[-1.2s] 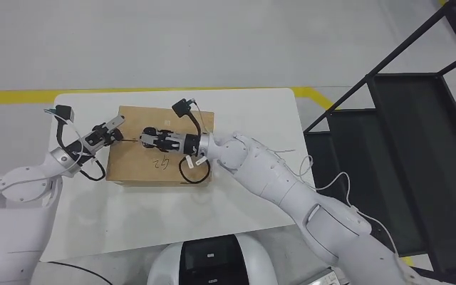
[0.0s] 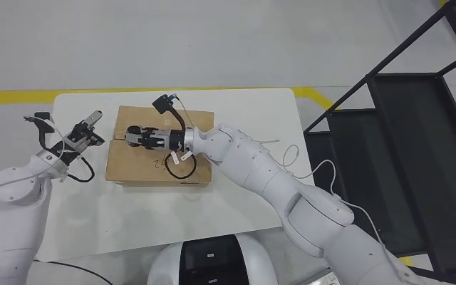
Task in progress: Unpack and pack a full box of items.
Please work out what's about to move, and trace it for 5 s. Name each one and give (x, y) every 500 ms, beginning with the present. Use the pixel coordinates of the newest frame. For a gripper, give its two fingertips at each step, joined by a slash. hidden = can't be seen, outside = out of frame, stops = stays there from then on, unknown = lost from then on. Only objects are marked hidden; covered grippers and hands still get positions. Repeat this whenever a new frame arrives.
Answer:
cardboard box: (162, 147) (172, 149) (185, 154) (181, 157) (181, 157) (179, 156) (175, 154) stops
robot's left gripper: (101, 133)/(99, 112) (126, 142)/(123, 117) (121, 132)/(114, 107) (91, 131)/(73, 106) (78, 132)/(57, 107) (74, 133)/(52, 109) (75, 133)/(53, 108) (78, 132)/(57, 108) (81, 133)/(62, 109) (86, 130)/(65, 107) (99, 125)/(76, 110)
robot's right gripper: (124, 137)/(124, 137) (131, 139)/(131, 139) (145, 145)/(145, 145) (147, 148)/(147, 148) (141, 150)/(141, 149) (138, 148)/(138, 148) (132, 146)/(140, 141) (123, 145)/(141, 128) (117, 154)/(132, 121) (115, 149)/(127, 117) (135, 139)/(149, 123)

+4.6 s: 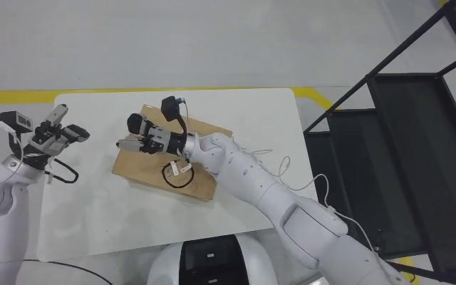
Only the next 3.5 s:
robot's left gripper: (86, 127)/(62, 106) (101, 125)/(80, 110) (120, 137)/(101, 120) (150, 141)/(141, 118) (135, 134)/(133, 112) (124, 133)/(119, 110) (109, 123)/(101, 100) (94, 119)/(75, 95)
robot's right gripper: (119, 147)/(129, 120) (146, 141)/(160, 126) (180, 170)/(190, 161) (175, 159)/(188, 153) (188, 164)/(200, 158) (202, 167)/(213, 162) (215, 163)/(221, 154) (227, 157)/(231, 145)

